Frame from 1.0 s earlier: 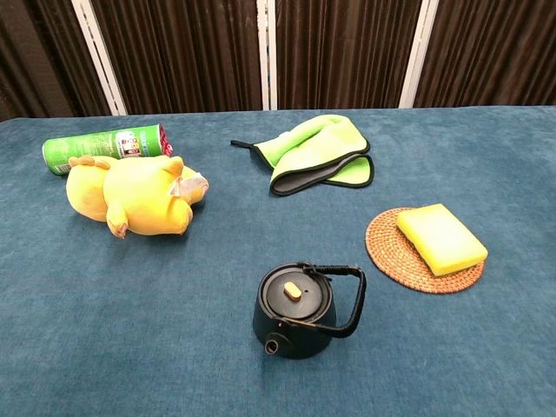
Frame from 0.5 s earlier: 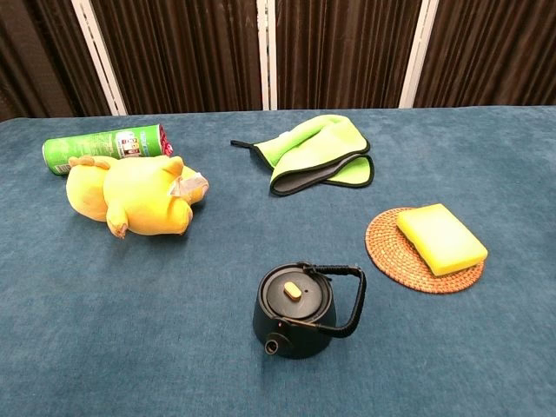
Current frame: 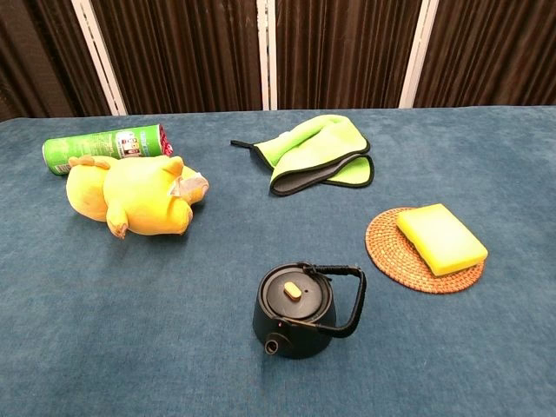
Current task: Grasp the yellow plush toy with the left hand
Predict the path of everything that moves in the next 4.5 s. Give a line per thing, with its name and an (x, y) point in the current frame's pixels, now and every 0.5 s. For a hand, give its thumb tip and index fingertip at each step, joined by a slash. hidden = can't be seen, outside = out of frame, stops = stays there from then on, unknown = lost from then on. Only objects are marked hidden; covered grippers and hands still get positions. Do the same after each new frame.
yellow plush toy: (135, 195) (135, 195) (135, 195) (135, 195) (142, 195) (156, 200) (145, 197) (136, 194) (121, 187) (113, 176)
left robot hand: outside outside (16, 138)/(54, 103) (62, 157)/(107, 129) (104, 179)/(151, 155) (133, 187)/(178, 161) (144, 182)/(190, 154) (126, 188)/(166, 156) (96, 181)/(131, 149) (75, 166)/(113, 133)

